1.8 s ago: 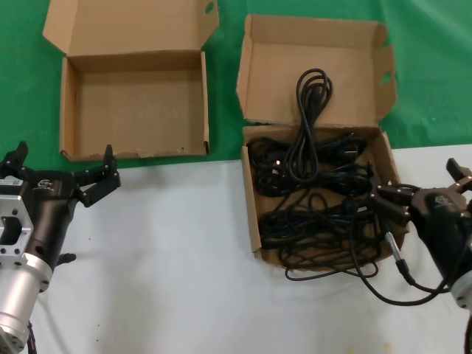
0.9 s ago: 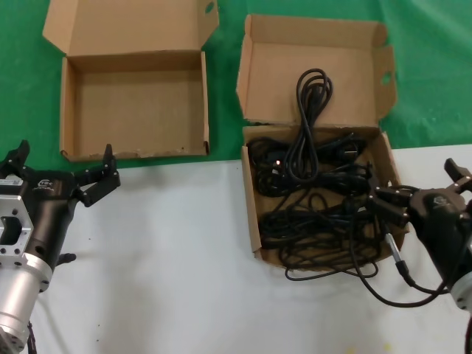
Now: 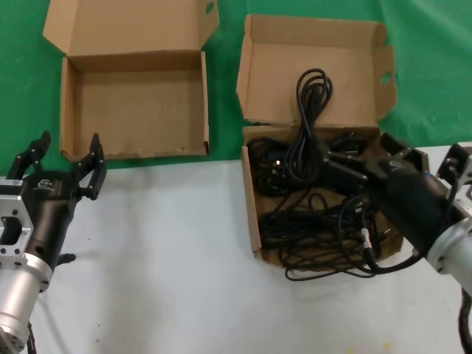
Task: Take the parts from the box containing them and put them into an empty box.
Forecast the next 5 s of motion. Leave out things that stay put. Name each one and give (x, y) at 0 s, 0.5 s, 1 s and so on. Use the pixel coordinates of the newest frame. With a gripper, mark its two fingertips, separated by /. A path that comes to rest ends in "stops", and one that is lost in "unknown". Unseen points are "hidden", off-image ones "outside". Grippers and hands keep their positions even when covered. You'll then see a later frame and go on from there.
bundled black power cord: (308, 125) (308, 125) (308, 125) (304, 125) (297, 124) (290, 123) (254, 95) (200, 78) (146, 80) (151, 103) (154, 116)
robot's left gripper: (18, 162)/(74, 163) (37, 158)/(59, 158) (44, 158)/(52, 158) stops
robot's right gripper: (296, 129)/(365, 123) (268, 143)/(335, 135) (259, 141)/(320, 134) (264, 138)/(312, 133) (273, 139)/(294, 137) (280, 137)/(287, 136) (252, 100)/(259, 97) (196, 94)/(201, 86) (153, 98)/(156, 91) (144, 85)/(146, 78) (151, 76)/(156, 62)

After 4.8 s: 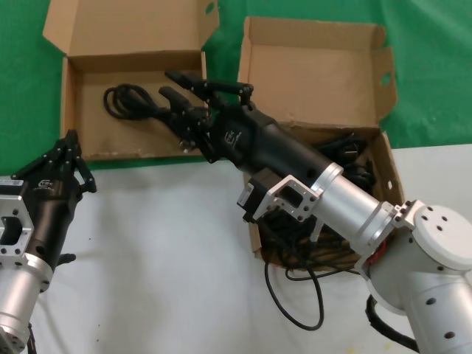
robot's left gripper: (45, 157)/(51, 157) (45, 157)/(51, 157) (45, 158)/(51, 158) (38, 159)/(55, 159) (21, 164)/(68, 164) (5, 171)/(78, 170) outside/(81, 174) stops
robot's right gripper: (146, 82)/(147, 75) (180, 49)/(199, 18) (207, 56)/outside (232, 93)/(294, 34) (261, 120)/(330, 70) (293, 138)/(364, 100) (325, 150)/(399, 126) (352, 157)/(427, 143) stops

